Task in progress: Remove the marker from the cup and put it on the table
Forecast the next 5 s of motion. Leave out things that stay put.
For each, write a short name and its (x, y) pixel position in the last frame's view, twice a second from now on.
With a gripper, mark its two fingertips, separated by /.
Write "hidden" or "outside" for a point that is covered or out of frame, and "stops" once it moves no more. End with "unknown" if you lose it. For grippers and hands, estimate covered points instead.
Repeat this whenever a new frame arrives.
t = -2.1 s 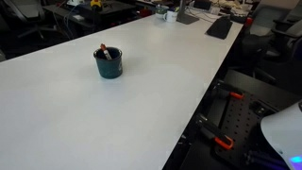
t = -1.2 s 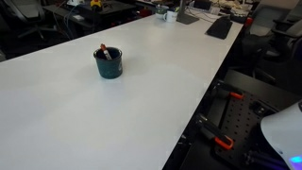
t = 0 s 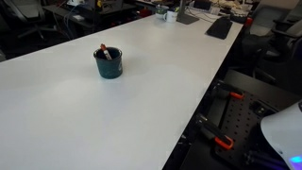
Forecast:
gripper: (118, 7)/(95, 7) (118, 37)/(100, 42) (110, 48)/(97, 54) (107, 45)/(94, 51) (108, 44)/(96, 49) (111, 47)/(100, 52) (111, 54)/(107, 56) (111, 61)/(110, 61) (112, 51)/(104, 56) (107, 29)/(91, 37) (107, 28)/(89, 34)

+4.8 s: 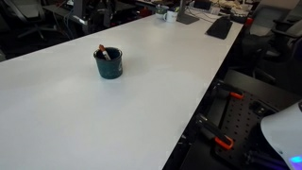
white marker with red cap: (108, 57) (108, 57) (108, 57) (107, 56) (107, 55) (106, 55) (106, 54) (105, 50) (111, 41) (124, 20) (138, 14)
gripper: (106, 25)/(88, 31) (109, 35)/(93, 42) (108, 47)/(94, 54) (104, 49)/(93, 54) (102, 50)/(94, 53) (98, 47)/(94, 48) (99, 47)/(96, 48) (99, 47)/(96, 48) (96, 30)/(92, 31) outside (138, 0)/(134, 1)

